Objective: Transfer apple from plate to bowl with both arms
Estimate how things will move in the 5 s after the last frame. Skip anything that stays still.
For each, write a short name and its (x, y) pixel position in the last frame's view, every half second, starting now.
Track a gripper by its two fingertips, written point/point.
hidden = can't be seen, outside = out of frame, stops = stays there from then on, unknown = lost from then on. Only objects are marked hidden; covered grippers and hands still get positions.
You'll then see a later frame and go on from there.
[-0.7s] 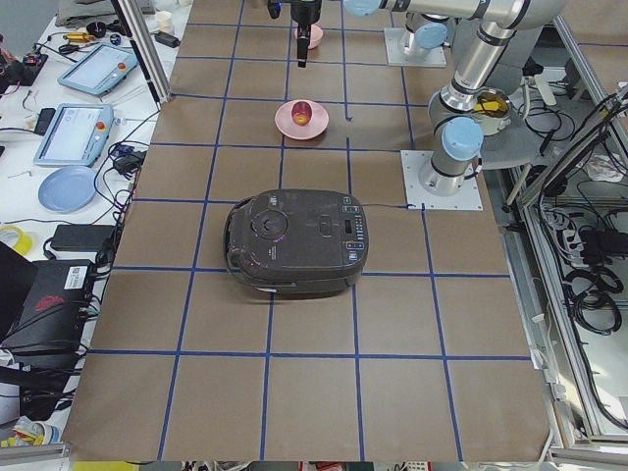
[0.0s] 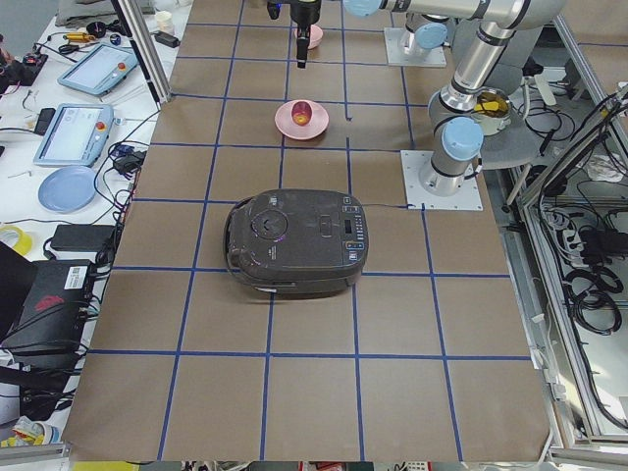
red apple: (301, 113) (301, 113) (301, 113) (301, 113) (301, 113) (301, 113) (296, 102) (289, 87) (282, 73) stops
left gripper: (301, 68)/(302, 62) (301, 69)/(302, 63) (300, 73)/(300, 67) (298, 86)/(298, 79) (298, 102)/(299, 92) (298, 118)/(299, 105) (294, 110)/(295, 97) (287, 95)/(288, 83) (281, 80)/(282, 68) stops

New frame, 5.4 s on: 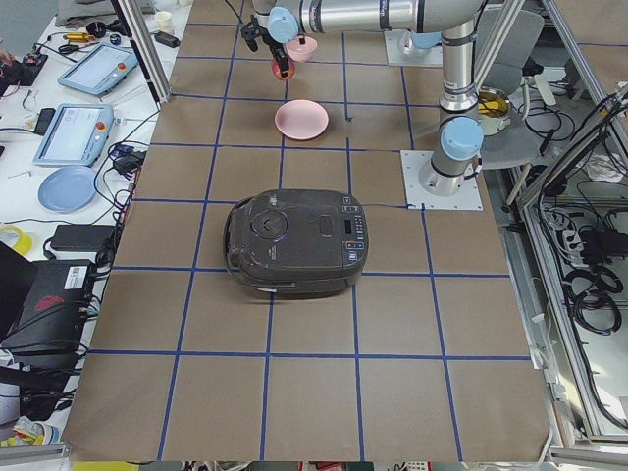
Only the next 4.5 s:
red apple: (284, 69) (287, 61) (298, 59) (306, 60) (308, 66) (309, 72) stops
pink bowl: (301, 49) (311, 71) (312, 75) stops
left gripper: (285, 76)/(285, 64) (291, 67)/(289, 57) (303, 65)/(300, 55) (310, 66)/(307, 56) (311, 70)/(308, 61) (311, 75)/(309, 66) (307, 65)/(307, 57) (300, 41)/(304, 34) (291, 50)/(294, 43) (282, 60)/(284, 52)
right gripper: (302, 44)/(302, 39) (310, 64)/(310, 60) (310, 58)/(310, 53) (310, 55)/(310, 49) outside outside outside outside outside outside

